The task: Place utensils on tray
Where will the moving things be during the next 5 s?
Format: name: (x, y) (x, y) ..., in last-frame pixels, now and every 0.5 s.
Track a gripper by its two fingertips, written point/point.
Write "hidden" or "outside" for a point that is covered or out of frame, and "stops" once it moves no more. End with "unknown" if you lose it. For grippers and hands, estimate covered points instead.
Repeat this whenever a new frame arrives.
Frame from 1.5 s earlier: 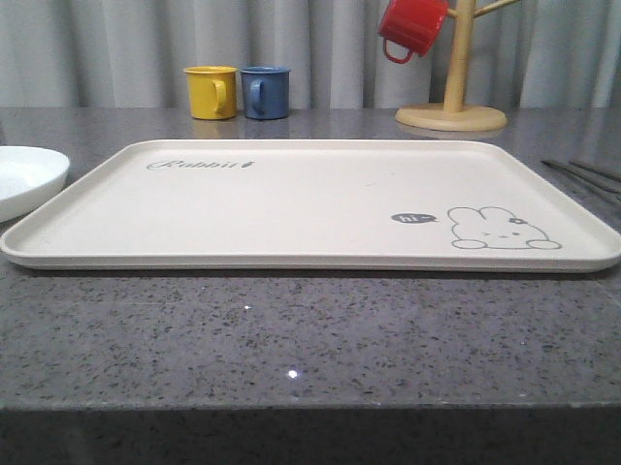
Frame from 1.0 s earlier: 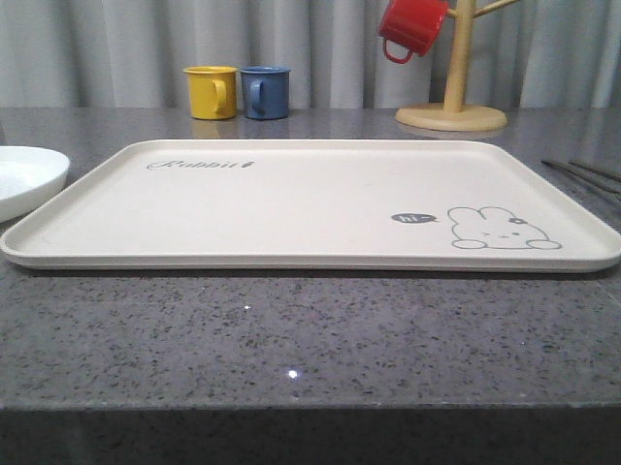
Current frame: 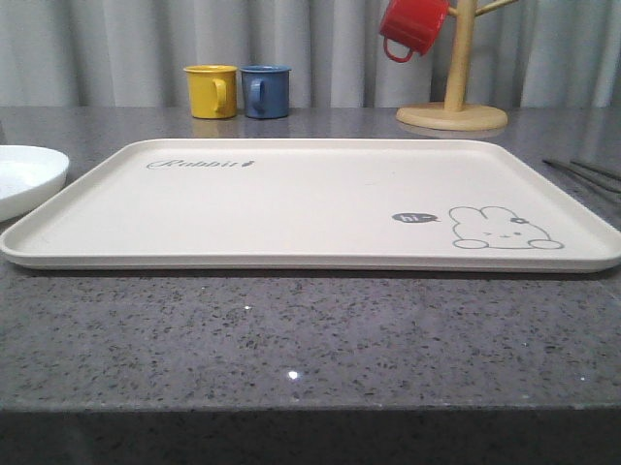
white round plate: (23, 181) (23, 181) (23, 181) (23, 181) (23, 181) (23, 181) (23, 181) (31, 181) (41, 81) (97, 126) (153, 171)

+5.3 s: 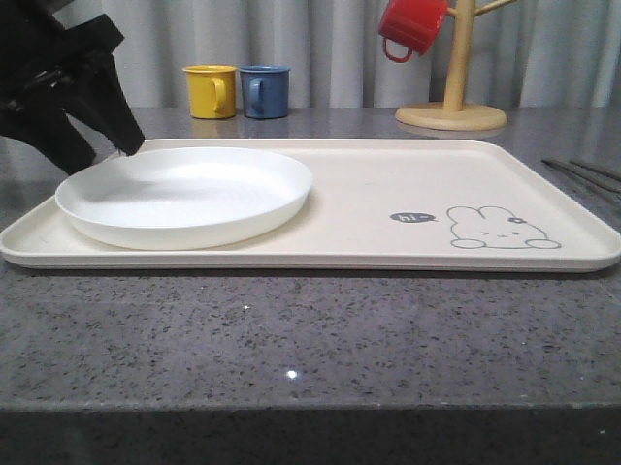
metal fork: (590, 178) (590, 178) (590, 178) (590, 178) (590, 178) (590, 178) (587, 177) (504, 139) (404, 155) (372, 192) (372, 205)
right gripper: outside outside outside outside (604, 134)/(619, 134) (580, 179)/(616, 179) (589, 190)/(612, 192) (492, 141)/(507, 144) (385, 148)/(399, 151) (349, 162)/(370, 164) (367, 113)/(397, 115)

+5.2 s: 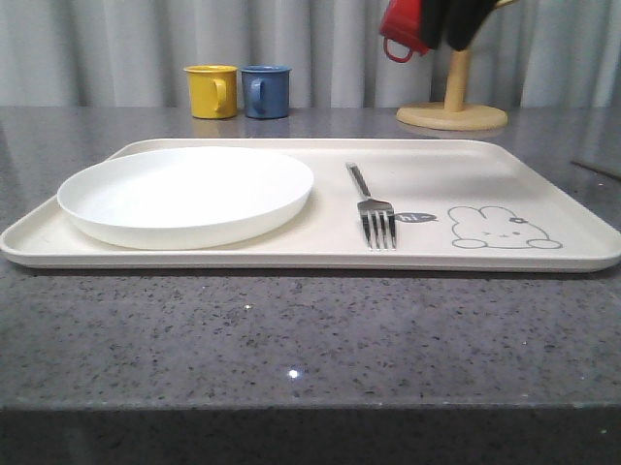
pair of metal chopsticks: (601, 171) (601, 171) (602, 171) (594, 168) (510, 164) (444, 177) (425, 207) stops
right gripper: (430, 46)/(458, 48) outside outside outside outside (438, 177)/(460, 184) (437, 180)/(467, 185) (479, 124)/(522, 126) outside outside outside

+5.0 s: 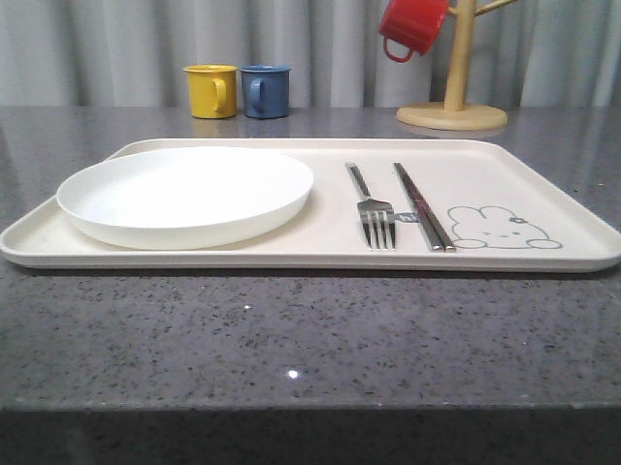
metal spoon: hidden hidden (571, 152) (551, 171) (531, 191) (510, 210) stops
right gripper: outside outside (551, 149)/(570, 155) (547, 118)/(572, 125) (543, 87)/(574, 96) (540, 56)/(576, 66) outside outside outside outside outside

